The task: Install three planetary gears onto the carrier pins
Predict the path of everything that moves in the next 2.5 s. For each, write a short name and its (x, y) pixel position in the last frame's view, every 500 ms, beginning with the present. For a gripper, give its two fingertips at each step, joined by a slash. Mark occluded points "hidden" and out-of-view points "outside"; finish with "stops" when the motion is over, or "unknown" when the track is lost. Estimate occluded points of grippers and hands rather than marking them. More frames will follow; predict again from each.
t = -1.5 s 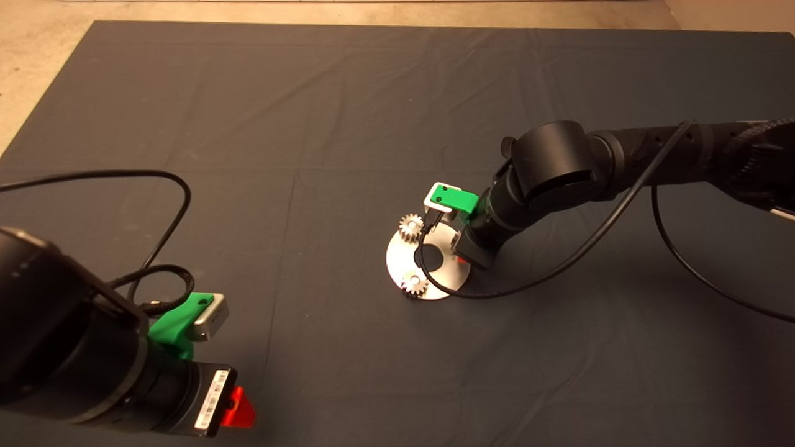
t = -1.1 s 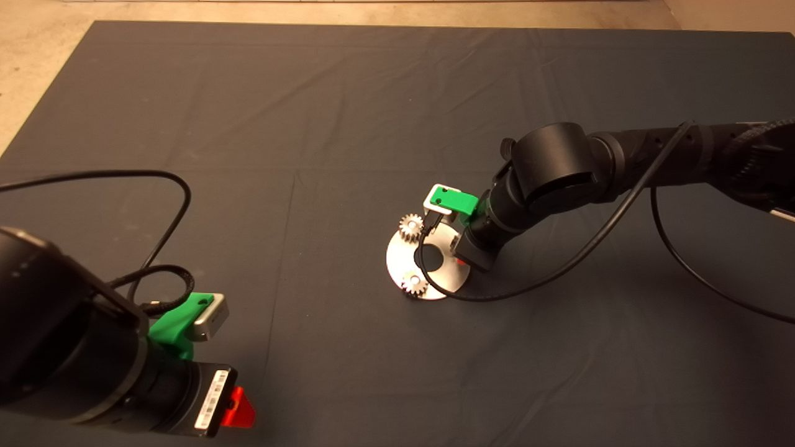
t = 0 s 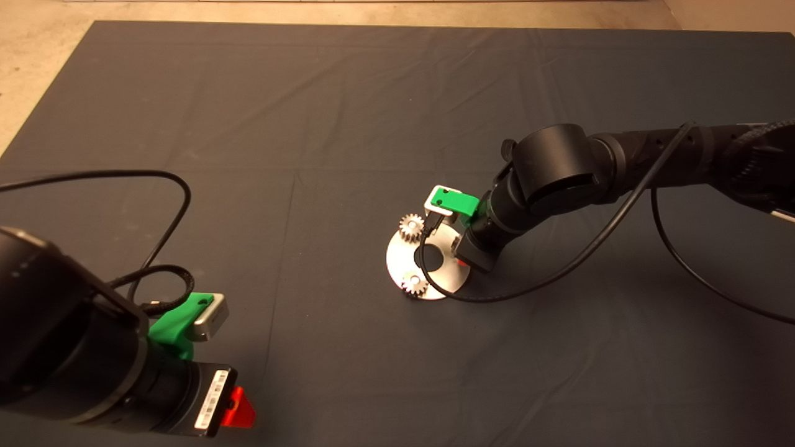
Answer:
robot's right gripper: (461, 257)/(470, 240) (461, 259)/(470, 242) (462, 261)/(471, 244) (461, 262)/(471, 243) (457, 273)/(469, 247) (479, 271)/(496, 241)

